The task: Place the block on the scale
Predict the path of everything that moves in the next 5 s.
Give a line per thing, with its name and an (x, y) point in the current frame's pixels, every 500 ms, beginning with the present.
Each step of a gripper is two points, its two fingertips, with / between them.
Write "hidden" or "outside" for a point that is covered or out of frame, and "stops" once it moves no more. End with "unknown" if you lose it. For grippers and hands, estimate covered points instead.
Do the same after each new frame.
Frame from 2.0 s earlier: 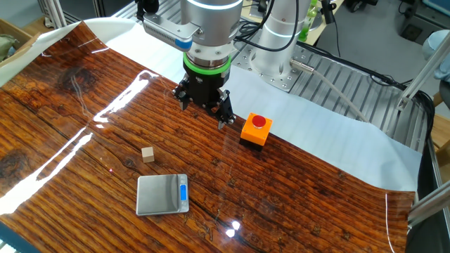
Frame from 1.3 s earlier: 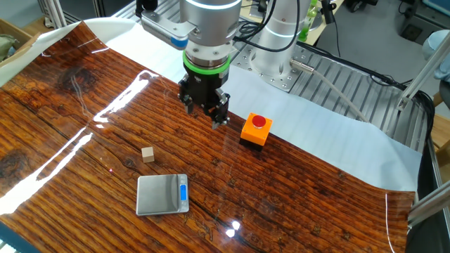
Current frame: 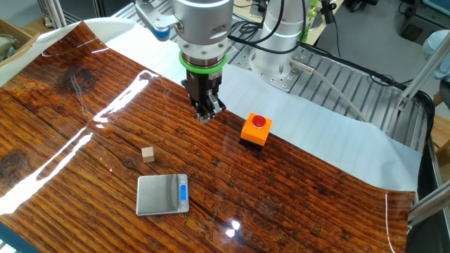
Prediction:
black two-finger gripper: (199, 116)/(203, 123) (197, 117)/(200, 124) (187, 119)/(188, 127) (176, 118)/(178, 126) (159, 123)/(160, 131) (155, 129)/(157, 137) (148, 133)/(150, 142) (145, 138)/(147, 148) (145, 139)/(147, 149) (146, 142)/(147, 152) (145, 143)/(146, 152)

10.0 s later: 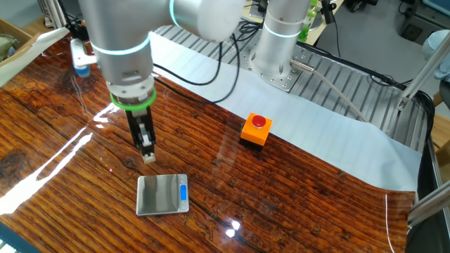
small wooden block: (148, 156) (155, 168) (157, 174) (157, 179) (158, 182) (159, 182) (158, 183) (157, 184) (159, 183) (160, 182) (155, 190)
black two-finger gripper: (148, 151)/(148, 158) (154, 163)/(154, 170) (156, 169)/(156, 176) (157, 174)/(157, 181) (157, 177)/(157, 184) (158, 177)/(158, 184) (158, 178)/(157, 185) (157, 179)/(157, 186) (159, 178)/(159, 185) (159, 177)/(159, 184) (155, 186)/(153, 193)

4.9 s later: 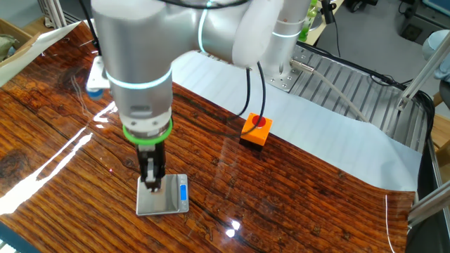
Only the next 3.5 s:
small wooden block: (155, 188) (155, 195) (155, 199) stops
black two-finger gripper: (155, 184)/(153, 192) (155, 191)/(153, 199) (155, 195)/(153, 202) (153, 194)/(151, 206) (152, 193)/(149, 210) (153, 191)/(150, 211) (162, 182)/(162, 199) (171, 173)/(174, 188)

